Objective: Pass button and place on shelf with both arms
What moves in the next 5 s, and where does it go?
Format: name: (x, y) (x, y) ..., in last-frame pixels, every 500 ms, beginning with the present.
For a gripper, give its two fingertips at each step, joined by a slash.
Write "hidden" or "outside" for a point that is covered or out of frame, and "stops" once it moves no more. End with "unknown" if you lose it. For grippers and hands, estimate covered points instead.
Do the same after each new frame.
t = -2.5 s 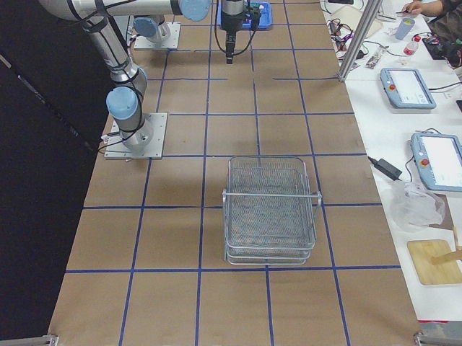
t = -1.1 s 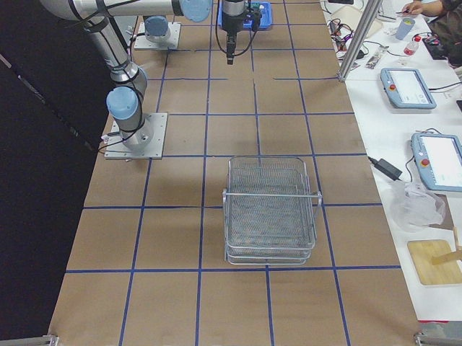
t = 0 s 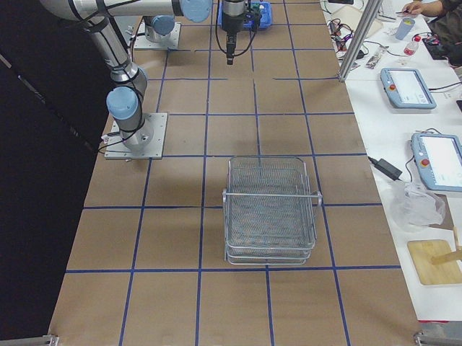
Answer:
robot's left gripper: (242, 7)/(243, 15) (239, 12)/(240, 19) (236, 14)/(237, 21) (236, 16)/(237, 22) (237, 17)/(237, 20) (240, 10)/(239, 13) (248, 8)/(244, 10) (258, 15)/(253, 16) (260, 28)/(253, 29) (253, 34)/(246, 35) (250, 34)/(242, 35)
robot's right gripper: (231, 50)/(230, 64) (231, 50)/(229, 64) (231, 50)/(229, 64) (231, 50)/(229, 64) (230, 50)/(229, 64) (231, 50)/(229, 64) (236, 48)/(230, 63) (246, 46)/(235, 62) (255, 34)/(240, 49) (267, 36)/(247, 46) (266, 36)/(246, 43)

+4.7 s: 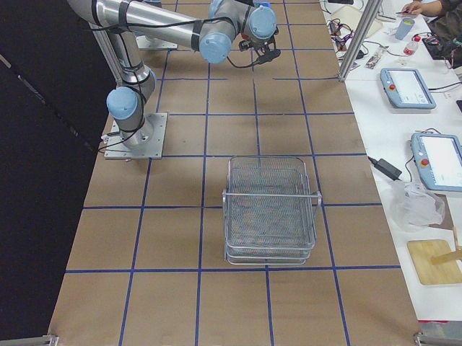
robot's right gripper: (268, 37)/(248, 46) (264, 34)/(243, 40) (258, 30)/(237, 35) (262, 29)/(241, 36) (261, 28)/(241, 35) (261, 29)/(241, 35) (259, 31)/(241, 36) (258, 30)/(241, 35) (253, 31)/(243, 34) stops

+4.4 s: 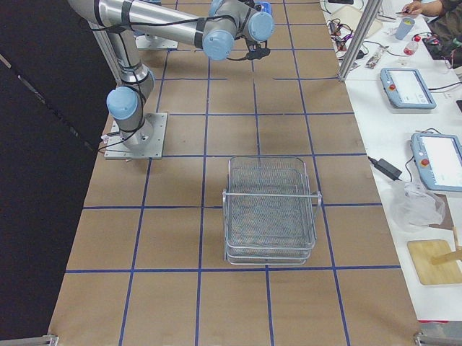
robot's left gripper: (252, 33)/(244, 35) (254, 31)/(241, 34) (257, 24)/(237, 28) (257, 13)/(239, 17) outside/(245, 1) outside outside outside stops
robot's right gripper: (252, 32)/(244, 34) (252, 32)/(244, 34) (255, 34)/(247, 37) (259, 54)/(252, 59) (255, 95)/(251, 101) (265, 132)/(264, 139) (265, 160)/(264, 168) (267, 162)/(266, 171) (268, 161)/(267, 173) (269, 154)/(267, 175) (263, 125)/(262, 145)

